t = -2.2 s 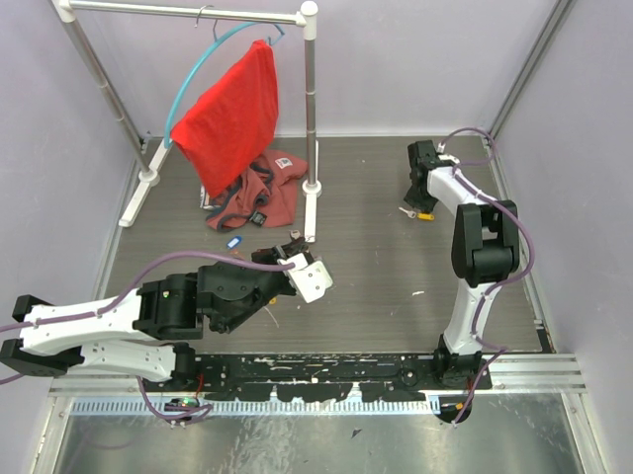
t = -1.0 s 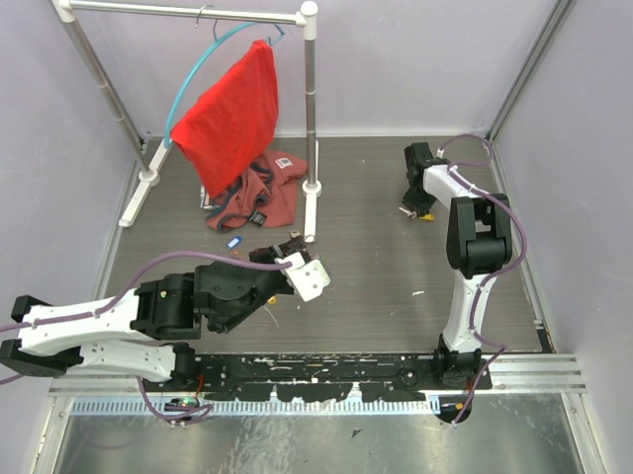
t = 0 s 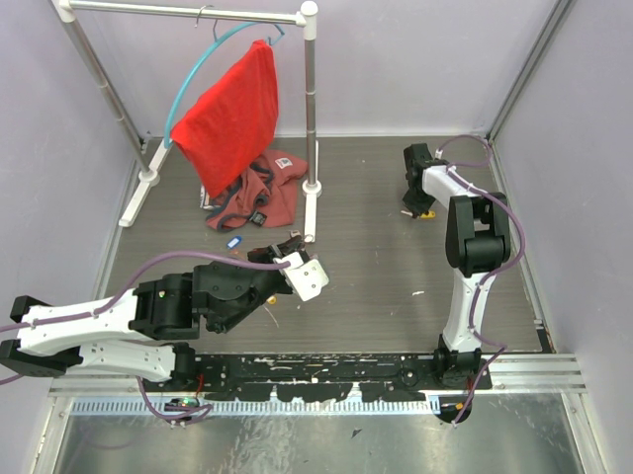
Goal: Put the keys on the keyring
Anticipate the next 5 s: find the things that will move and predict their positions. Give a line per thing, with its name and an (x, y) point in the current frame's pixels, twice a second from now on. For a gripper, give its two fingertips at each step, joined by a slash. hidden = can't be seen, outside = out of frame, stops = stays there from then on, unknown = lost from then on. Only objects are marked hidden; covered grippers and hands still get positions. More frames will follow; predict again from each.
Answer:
key with yellow tag: (420, 214) (425, 213) (408, 210) (390, 204) (376, 208) (368, 228) (366, 241) (364, 254) (361, 262) (360, 264) (357, 265)
robot's left gripper: (302, 240)/(302, 240) (302, 240)/(302, 240) (303, 241)/(303, 241) (303, 242)/(303, 242) (308, 240)/(308, 240) (317, 245)/(317, 245) (331, 255)/(331, 255) (347, 264)/(347, 264) (355, 270)/(355, 270) stops
robot's right gripper: (417, 215)/(417, 215) (421, 212)/(421, 212) (402, 208)/(402, 208) (383, 195)/(383, 195) (381, 204)/(381, 204) (374, 229)/(374, 229) (366, 237)/(366, 237) (367, 257)/(367, 257) (367, 260)/(367, 260) (367, 262)/(367, 262) (367, 266)/(367, 266)

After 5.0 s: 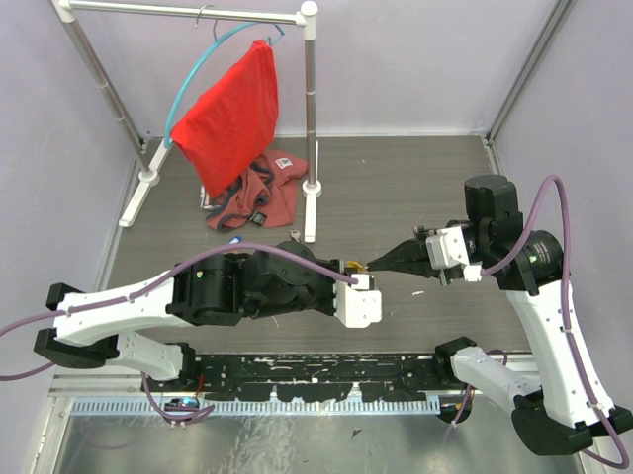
key with yellow tag: (357, 266) (363, 270) (365, 272) (367, 274) (365, 275) (363, 271) (354, 251) (338, 212) (338, 221) (332, 216) (332, 210)
keyring with red tags and keys: hidden hidden hidden hidden hidden hidden hidden hidden (286, 296) (324, 270) (330, 267)
robot's left gripper: (356, 273)/(356, 273) (356, 276)/(356, 276) (358, 275)/(358, 275) (360, 278)/(360, 278) (361, 281)/(361, 281) (358, 280)/(358, 280) (346, 279)/(346, 279) (312, 273)/(312, 273) (307, 266)/(307, 266) (312, 240)/(312, 240) (317, 230)/(317, 230)
robot's right gripper: (367, 266)/(367, 266) (368, 267)/(368, 267) (370, 272)/(370, 272) (370, 273)/(370, 273) (369, 276)/(369, 276) (371, 284)/(371, 284) (363, 257)/(363, 257) (344, 211)/(344, 211) (345, 219)/(345, 219) (340, 202)/(340, 202) (343, 199)/(343, 199)

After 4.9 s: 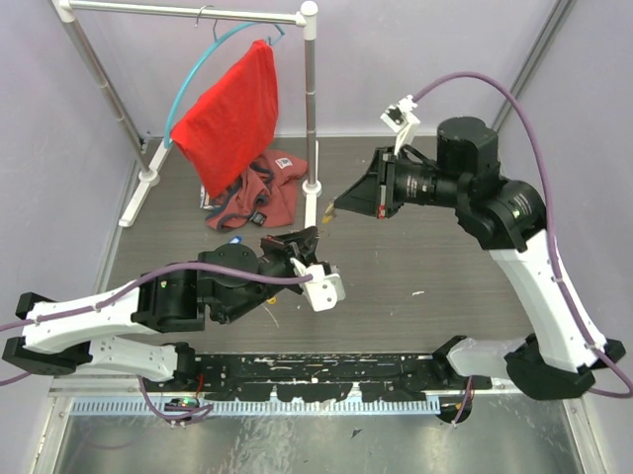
key with yellow tag: (328, 213) (346, 186) (316, 178) (302, 192) (309, 216) (315, 231) (319, 239) (319, 245) (319, 248) stops
keyring with red tags and keys: (331, 269) (318, 258) hidden hidden (306, 247) (306, 248) (307, 250) (308, 253) stops
robot's left gripper: (317, 231)/(317, 231) (311, 227)/(311, 227) (300, 226)/(300, 226) (295, 229)/(295, 229) (308, 235)/(308, 235) (313, 239)/(313, 239) (313, 243)/(313, 243) (315, 245)/(315, 245) stops
robot's right gripper: (337, 202)/(337, 202) (349, 174)/(349, 174) (314, 156)/(314, 156) (306, 182)/(306, 182) (316, 210)/(316, 210) (317, 224)/(317, 224) (323, 232)/(323, 232) (323, 238)/(323, 238) (322, 240)/(322, 240) (322, 244)/(322, 244) (325, 248)/(325, 248)

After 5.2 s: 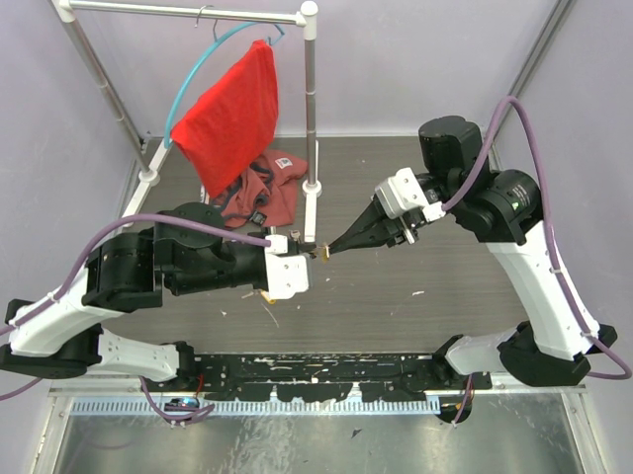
key with yellow tag: (325, 252) (328, 255) (328, 263) (323, 252) (323, 240) (324, 236) (326, 238) (335, 245) (339, 255) (337, 262) (335, 262)
keyring with red tags and keys: (308, 256) (305, 255) (296, 258) (288, 264) (290, 263) (290, 263) (290, 263) (294, 263) (293, 274) (290, 285) (292, 287)
robot's left gripper: (316, 249)/(316, 249) (315, 247)/(315, 247) (301, 231)/(301, 231) (314, 230)/(314, 230) (315, 229)/(315, 229) (314, 229)/(314, 229) (314, 228)/(314, 228) (315, 237)/(315, 237) (322, 257)/(322, 257) (331, 267)/(331, 267) (331, 266)/(331, 266)
robot's right gripper: (329, 251)/(329, 251) (329, 249)/(329, 249) (335, 257)/(335, 257) (321, 249)/(321, 249) (327, 237)/(327, 237) (327, 229)/(327, 229) (328, 230)/(328, 230) (340, 235)/(340, 235) (342, 249)/(342, 249) (338, 256)/(338, 256) (338, 259)/(338, 259)

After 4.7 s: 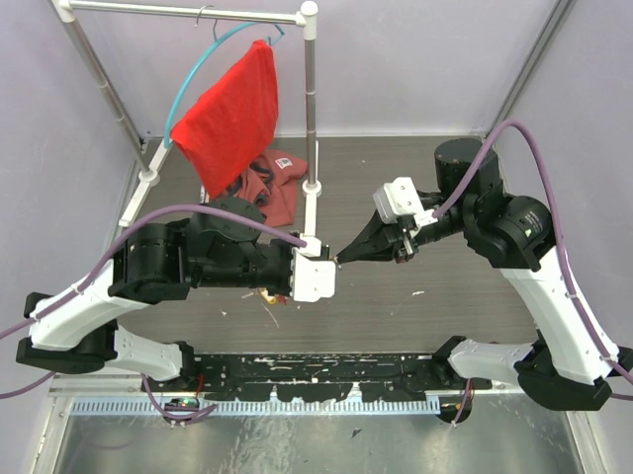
key with yellow tag: (336, 262) (336, 263) (337, 266) (338, 268) (340, 265) (345, 265) (330, 260) (328, 280) (328, 271) stops
keyring with red tags and keys: (292, 287) (291, 287) (289, 286) (289, 286) (289, 285) (281, 279) (272, 268) (248, 268) (240, 267) (235, 267) (233, 268)
robot's left gripper: (331, 267)/(331, 267) (331, 266)/(331, 266) (328, 263)/(328, 263) (328, 264)/(328, 264) (327, 261)/(327, 261) (315, 252)/(315, 252) (294, 229)/(294, 229) (262, 219)/(262, 219) (251, 217)/(251, 217) (247, 219)/(247, 219) (244, 220)/(244, 220)
robot's right gripper: (337, 259)/(337, 259) (338, 259)/(338, 259) (340, 262)/(340, 262) (341, 265)/(341, 265) (341, 262)/(341, 262) (348, 263)/(348, 263) (335, 252)/(335, 252) (321, 277)/(322, 277) (321, 240)/(331, 237) (289, 241)/(298, 236) (289, 231)/(296, 225)

